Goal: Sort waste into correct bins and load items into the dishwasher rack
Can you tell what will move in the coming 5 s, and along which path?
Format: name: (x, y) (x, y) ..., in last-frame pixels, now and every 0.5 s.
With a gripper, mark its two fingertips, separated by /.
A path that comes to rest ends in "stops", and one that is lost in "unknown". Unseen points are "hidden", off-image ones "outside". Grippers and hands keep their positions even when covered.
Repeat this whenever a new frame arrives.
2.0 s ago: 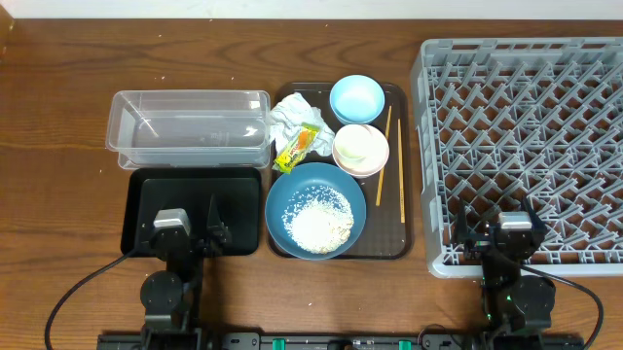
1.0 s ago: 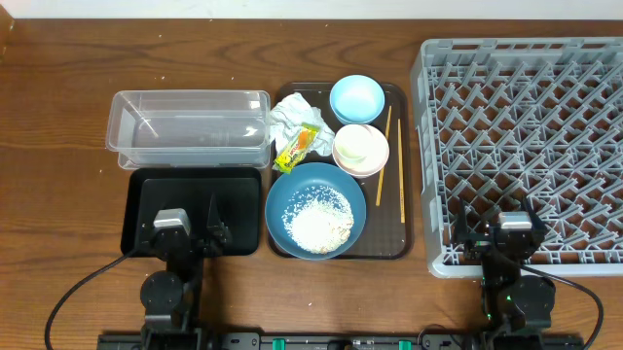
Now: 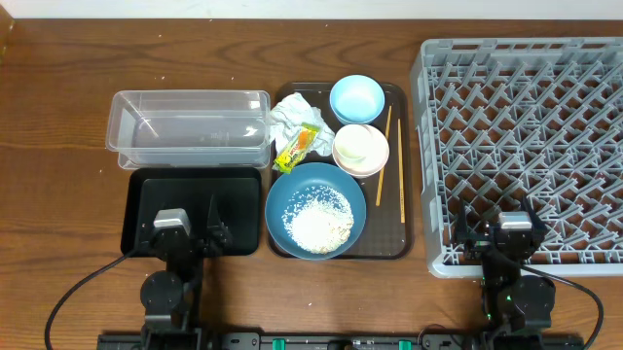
robot's left gripper: (167, 202)/(214, 197) (167, 202)/(214, 197) (167, 202)/(214, 197) (167, 202)/(214, 197) (167, 202)/(214, 197) (167, 202)/(214, 197) (175, 201)/(220, 198) (196, 216)/(239, 214) (186, 196)/(239, 185) (226, 173)/(239, 169) (284, 152)/(288, 152)

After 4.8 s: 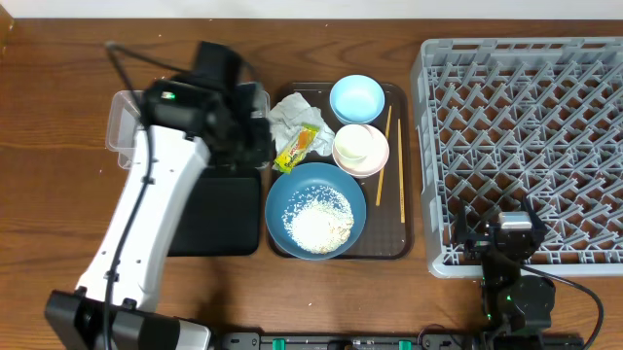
robot's left gripper: (264, 155)/(268, 155) (288, 142)/(296, 143) (290, 149)/(300, 150) (301, 149)/(314, 151) (299, 148)/(312, 150) (299, 154)/(312, 156) (305, 155)/(306, 155) (305, 139)/(306, 139) (291, 146)/(312, 149) (295, 151)/(315, 154) (301, 162)/(321, 167)

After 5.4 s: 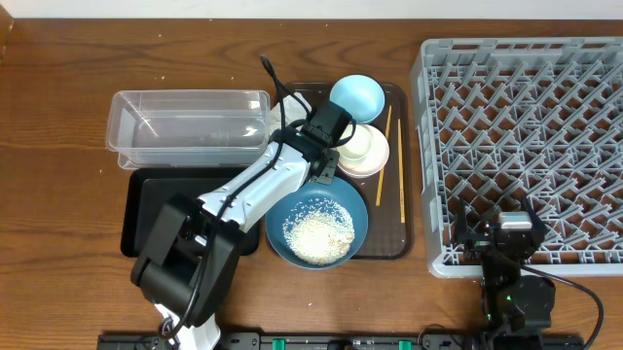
yellow snack wrapper: hidden hidden hidden hidden hidden (279, 115) (247, 99) hidden (219, 140) stops
robot's left gripper: (299, 161)/(321, 167) (298, 159)/(318, 165) (298, 159)/(318, 165) (304, 162)/(313, 164) (308, 157)/(308, 158) (295, 132)/(296, 132) (219, 107)/(221, 107) (202, 119)/(217, 115) (226, 112)/(243, 109) (285, 118)/(296, 118) (287, 132)/(314, 128)

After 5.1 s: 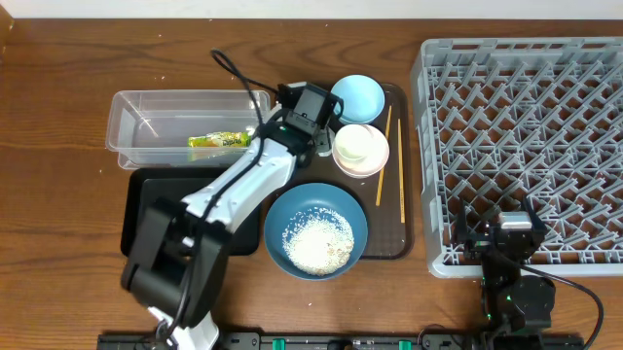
crumpled white napkin: (300, 129) (300, 129) (300, 129) (300, 129) (300, 129) (300, 129) (299, 126) hidden hidden (230, 91) (199, 102)
robot's left gripper: (286, 134)/(316, 129) (286, 135)/(316, 130) (287, 141)/(316, 136) (288, 142)/(316, 137) (290, 148)/(313, 143) (295, 146)/(309, 144) (301, 145)/(304, 144) (299, 128)/(300, 128) (280, 119)/(281, 118) (238, 103)/(239, 103) (191, 117)/(192, 116)

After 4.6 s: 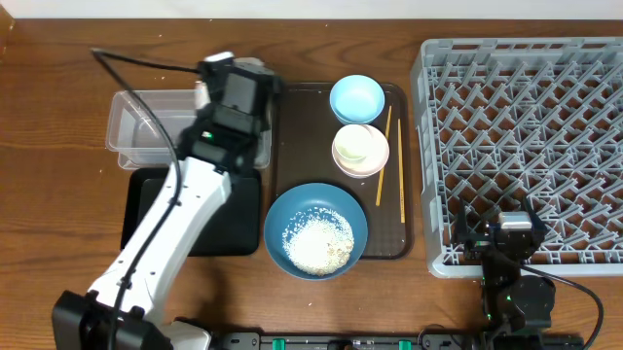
crumpled white napkin: (230, 91) (191, 105) (214, 132) hidden hidden hidden (215, 136) stops
robot's left gripper: (223, 105)/(224, 105) (195, 120)/(196, 119) (194, 130)/(212, 122) (222, 138)/(243, 127) (270, 214)/(293, 211) (308, 247)/(329, 253) (346, 240)/(367, 247) (349, 245)/(368, 252) (356, 243)/(375, 250) stops

